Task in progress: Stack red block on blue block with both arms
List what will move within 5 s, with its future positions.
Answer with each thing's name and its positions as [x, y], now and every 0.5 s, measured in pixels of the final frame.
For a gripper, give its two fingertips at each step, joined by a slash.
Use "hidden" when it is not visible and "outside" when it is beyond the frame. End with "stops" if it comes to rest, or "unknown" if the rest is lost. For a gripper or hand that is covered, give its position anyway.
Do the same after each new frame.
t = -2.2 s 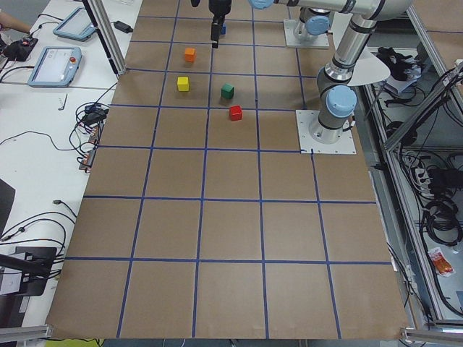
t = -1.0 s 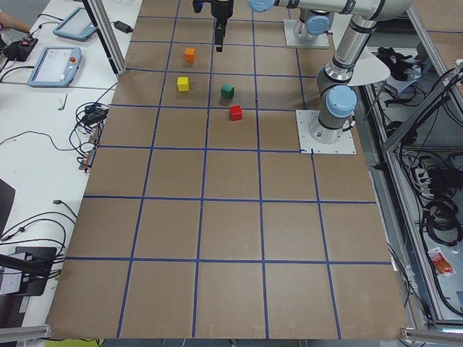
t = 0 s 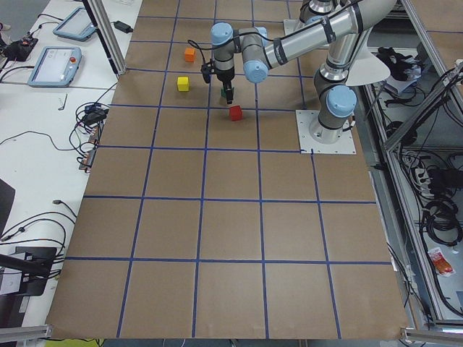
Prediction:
red block: [235, 113] [235, 113] [231, 107] [220, 88] [209, 69] [214, 67] [222, 68] [228, 70] stops
robot's left gripper: [230, 103]/[227, 89] [238, 116]/[235, 103] [238, 119]/[235, 109] [228, 112]/[227, 104] [210, 80]/[210, 72] [217, 65]/[219, 57] [227, 73]/[228, 66] [230, 77]/[231, 70] [225, 74]/[226, 62] [213, 70]/[216, 57] [215, 58]/[217, 44]
robot's right gripper: outside outside outside outside outside outside outside outside outside [227, 3]/outside [218, 18]/[220, 8]

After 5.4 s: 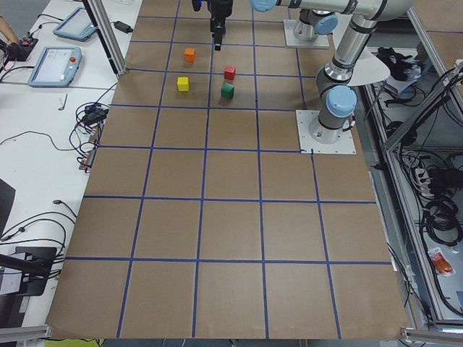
red block: [229, 72] [229, 72] [229, 72] [229, 72] [229, 72] [229, 72] [229, 69] [223, 50] [220, 35] [218, 24] [216, 13]
robot's right gripper: [217, 38]/[220, 28] [217, 55]/[221, 44] [221, 68]/[225, 57] [225, 72]/[230, 62] [228, 76]/[233, 66] [231, 77]/[235, 71] [229, 74]/[233, 68] [223, 57]/[227, 52] [222, 35]/[224, 29] [221, 20]/[220, 15] [221, 15]/[219, 10]

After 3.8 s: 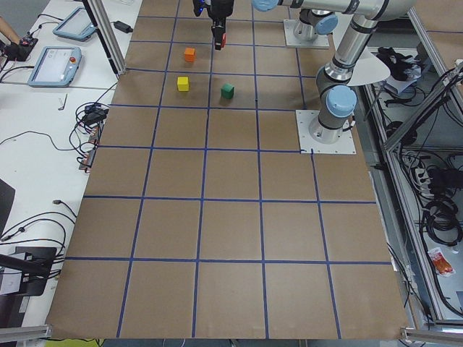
red block: [221, 40] [219, 29] [217, 18] [216, 13] hidden hidden hidden hidden hidden [220, 20] [220, 20]
robot's right gripper: [222, 45]/[225, 39] [221, 26]/[222, 21] [222, 17]/[220, 12] [221, 16]/[219, 11] [223, 20]/[221, 16] [224, 22]/[222, 17] [225, 23]/[223, 18] [226, 24]/[223, 16] [222, 16]/[219, 7] outside outside

